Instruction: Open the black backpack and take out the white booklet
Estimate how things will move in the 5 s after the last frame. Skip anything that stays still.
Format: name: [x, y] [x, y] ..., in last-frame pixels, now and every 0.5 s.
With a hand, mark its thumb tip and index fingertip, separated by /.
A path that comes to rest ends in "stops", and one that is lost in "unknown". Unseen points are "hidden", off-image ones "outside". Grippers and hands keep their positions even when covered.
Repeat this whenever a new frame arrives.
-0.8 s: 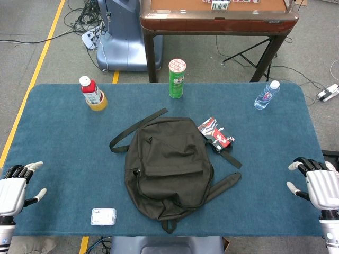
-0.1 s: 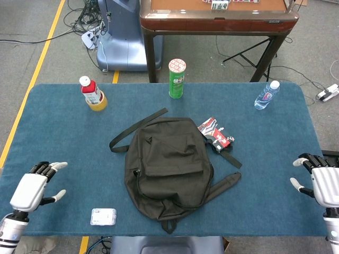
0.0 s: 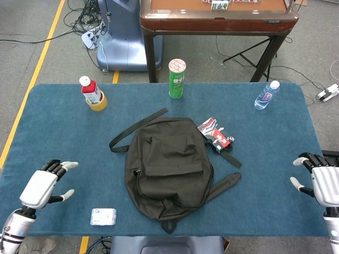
left robot hand: [73, 190]/[78, 164] [114, 194]/[128, 171] [142, 199]/[158, 181] [145, 195]/[157, 181] [148, 187]/[156, 177] [149, 170]/[154, 163] [145, 158]/[150, 152] [145, 157]/[149, 151] [143, 155]/[147, 149] [142, 155]/[146, 148] [139, 152]/[143, 146]
right robot hand: [291, 178]/[294, 164] [293, 178]/[296, 164] [295, 178]/[297, 164] [296, 179]/[299, 164] [295, 179]/[297, 165] [275, 183]/[274, 168] [221, 201]/[215, 189] [189, 207]/[181, 198] [191, 201]/[182, 190] [190, 200]/[181, 190] [183, 199]/[173, 188]

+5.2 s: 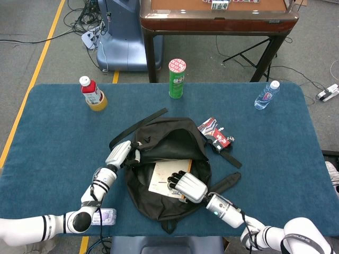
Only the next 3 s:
white booklet: [170, 178] [168, 175] [169, 174] [190, 148] [216, 120] [199, 133] [186, 147]
left robot hand: [137, 151]/[141, 144] [134, 149]/[138, 142] [131, 151]/[136, 144] [132, 152]/[136, 146] [135, 160]/[141, 152] [136, 173]/[143, 154] [133, 175]/[138, 145]
right robot hand: [180, 199]/[170, 188] [174, 193]/[169, 186] [177, 188]/[176, 183] [206, 160]/[209, 154] [220, 136]/[224, 130] [200, 144]/[198, 129] [190, 157]/[179, 129]

